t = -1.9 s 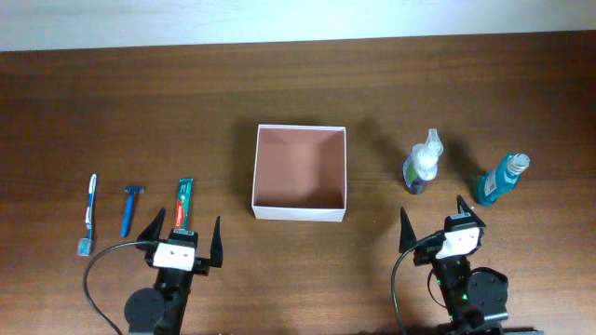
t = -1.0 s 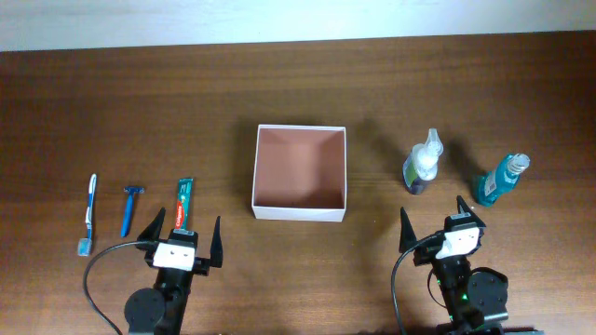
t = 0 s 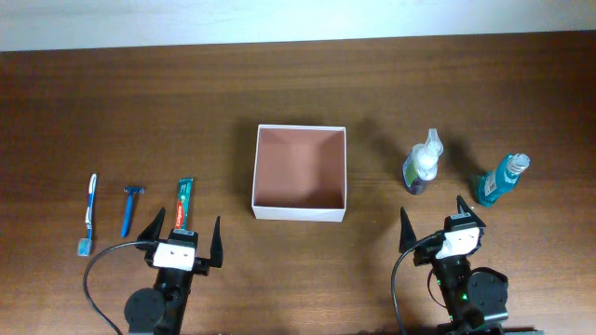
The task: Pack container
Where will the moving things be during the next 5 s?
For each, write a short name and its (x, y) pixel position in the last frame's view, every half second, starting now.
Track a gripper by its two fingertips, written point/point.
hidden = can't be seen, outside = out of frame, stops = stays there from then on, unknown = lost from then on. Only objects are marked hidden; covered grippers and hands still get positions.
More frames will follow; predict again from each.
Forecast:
robot's left gripper: (166, 209)/(217, 218) (165, 209)/(215, 216) (152, 174)/(206, 179) (159, 180)/(210, 183) stops
robot's right gripper: (403, 209)/(451, 199) (400, 210)/(445, 201) (413, 169)/(465, 164) (425, 145)/(479, 144) (412, 150)/(457, 150) (406, 152)/(448, 151) (408, 155)/(440, 154) (414, 155)/(434, 154) (417, 159)/(432, 159) (422, 158)/(426, 158) (410, 160)/(414, 160)

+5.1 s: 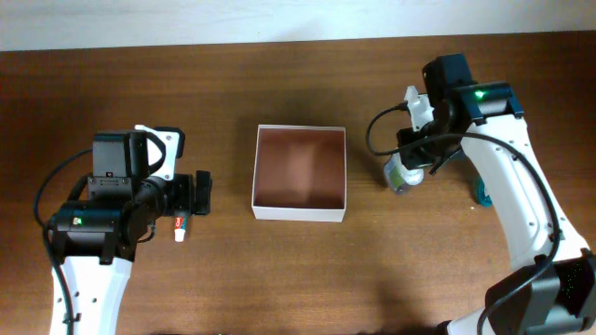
clear foam soap pump bottle: (408, 166) (351, 134) (290, 144) (277, 154) stops
teal mouthwash bottle: (500, 181) (500, 181) (500, 181) (500, 181) (500, 181) (500, 181) (500, 181) (500, 181) (501, 183) (498, 181) (474, 166)
robot's right gripper: (406, 161)/(410, 160) (357, 140)/(362, 138) (288, 146)/(293, 145) (262, 149)/(288, 146) (281, 147)/(328, 138) (501, 117)/(555, 141) (486, 153)/(532, 173) (481, 168)/(514, 183) (493, 173)/(511, 182) (494, 175)/(505, 181) (465, 148)/(479, 151)

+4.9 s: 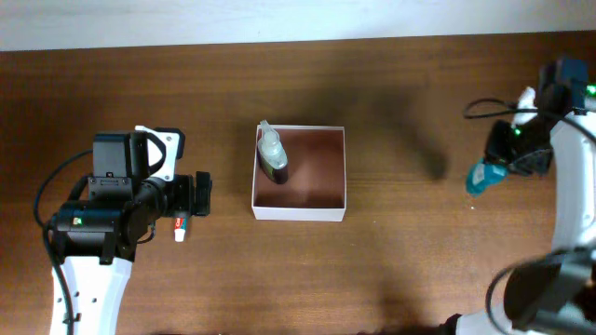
teal mouthwash bottle: (494, 169) (395, 155) (315, 145) (312, 150) (309, 148) (306, 147) stops
robot's left gripper: (158, 182)/(210, 184) (158, 182)/(210, 184) (159, 182)/(210, 184) (158, 182)/(210, 184) (159, 182)/(210, 184) (159, 182)/(210, 184) (158, 184)/(209, 186) (161, 191)/(204, 186) (164, 210)/(205, 206) (179, 215)/(190, 214) (184, 215)/(185, 215)
robot's right gripper: (483, 160)/(495, 164) (350, 134)/(364, 131) (308, 145)/(319, 142) (301, 150)/(323, 144) (308, 146)/(333, 139) (420, 122)/(476, 129) (449, 215)/(504, 229) (452, 221)/(505, 238) stops

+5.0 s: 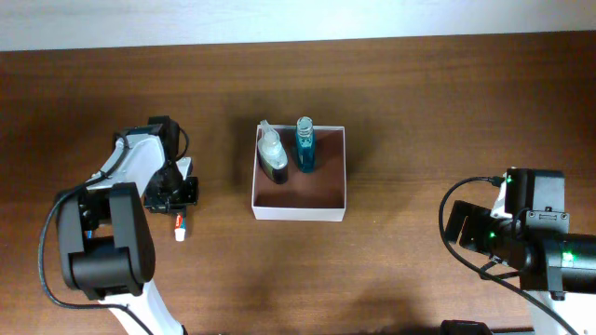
green and red toothpaste tube: (182, 208) (222, 166) hidden (313, 204) stops
blue disposable razor: hidden hidden (129, 209) (129, 209) (129, 209) (129, 209) (138, 200) (158, 177) (179, 154) hidden hidden
robot's left gripper: (184, 215)/(185, 215) (224, 161)/(226, 162) (300, 180)/(302, 182) (293, 175)/(302, 188) (110, 142)/(151, 140) (123, 207)/(154, 198) (135, 208)/(154, 202) (144, 206)/(146, 205) (182, 149)/(185, 149) (307, 172)/(309, 175) (306, 179)/(308, 184)

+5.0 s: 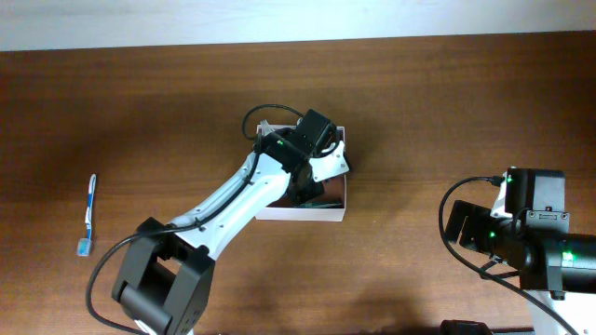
blue and white toothbrush: (88, 216) hidden hidden (88, 216) (92, 215) (95, 214) (114, 174) (226, 152) (300, 169) (304, 191) (301, 200)
robot's left gripper: (306, 179)/(308, 184) (251, 130)/(273, 155) (51, 165)/(88, 154) (72, 213)/(100, 198) (85, 221)/(111, 206) (98, 213)/(100, 212) (103, 195)/(105, 194) (237, 137)/(239, 138) (311, 172)/(312, 174) (296, 175)/(301, 185) (176, 123)/(224, 135)
robot's right gripper: (452, 220)/(504, 237) (452, 220)/(504, 237) (451, 220)/(504, 237) (451, 220)/(504, 237) (452, 220)/(504, 237) (451, 220)/(504, 237) (451, 220)/(504, 237) (451, 220)/(504, 237) (451, 220)/(504, 237) (451, 220)/(504, 237) (438, 188)/(485, 203)

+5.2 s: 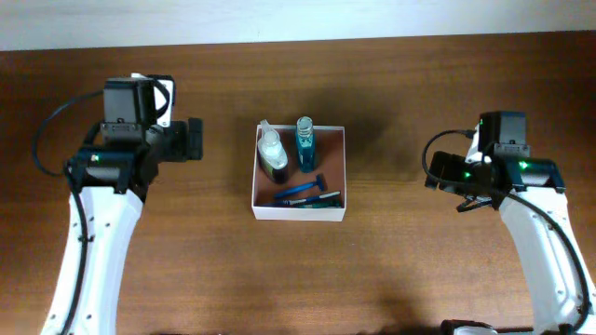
robot's left gripper: (144, 129)/(196, 131) (144, 155)/(196, 155) (142, 213)/(197, 215) (143, 215)/(198, 217) (143, 215)/(198, 217) (143, 215)/(198, 217) (143, 215)/(198, 217) (143, 215)/(198, 217) (143, 216)/(198, 218) (154, 216)/(205, 218) (157, 213)/(208, 215)
robot's right gripper: (432, 174)/(477, 189) (448, 176)/(499, 189) (465, 225)/(521, 241) (466, 225)/(523, 241) (427, 211)/(475, 212) (415, 203)/(461, 202) (417, 203)/(465, 201) (412, 205)/(460, 199) stops

